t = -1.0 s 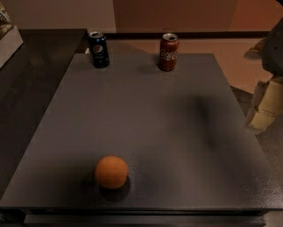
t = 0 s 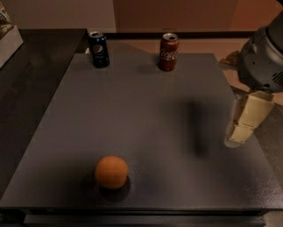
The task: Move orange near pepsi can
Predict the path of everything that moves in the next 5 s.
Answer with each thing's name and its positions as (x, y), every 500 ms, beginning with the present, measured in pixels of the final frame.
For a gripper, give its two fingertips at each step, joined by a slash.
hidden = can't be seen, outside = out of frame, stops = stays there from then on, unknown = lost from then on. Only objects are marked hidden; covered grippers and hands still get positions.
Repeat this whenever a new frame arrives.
orange: (111, 172) (111, 172) (111, 172) (111, 172) (111, 172) (111, 172) (111, 172) (111, 172) (109, 171) (111, 149) (114, 126)
robot gripper: (218, 66)/(231, 145) (193, 79)/(209, 163) (169, 96)/(186, 183) (147, 110)/(163, 196) (131, 117)/(145, 202) (118, 124)/(132, 205) (110, 136)/(124, 208) (103, 148)/(115, 206) (100, 158)/(106, 193) (104, 135)/(106, 170) (110, 113)/(107, 145)

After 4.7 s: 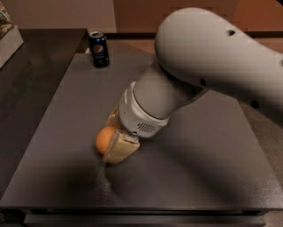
orange: (111, 141) (115, 118) (120, 94) (120, 93) (122, 90) (127, 84) (132, 74) (134, 67) (130, 63) (126, 60) (123, 59)
robot gripper: (105, 128)/(106, 162) (112, 105)/(108, 137) (118, 83)/(111, 112) (118, 82)/(110, 111) (121, 78)/(111, 106) (125, 72)/(114, 97) (130, 64)/(120, 86) (132, 57)/(123, 78) (129, 53)/(119, 73) (125, 51)/(116, 69) (122, 50)/(113, 68)

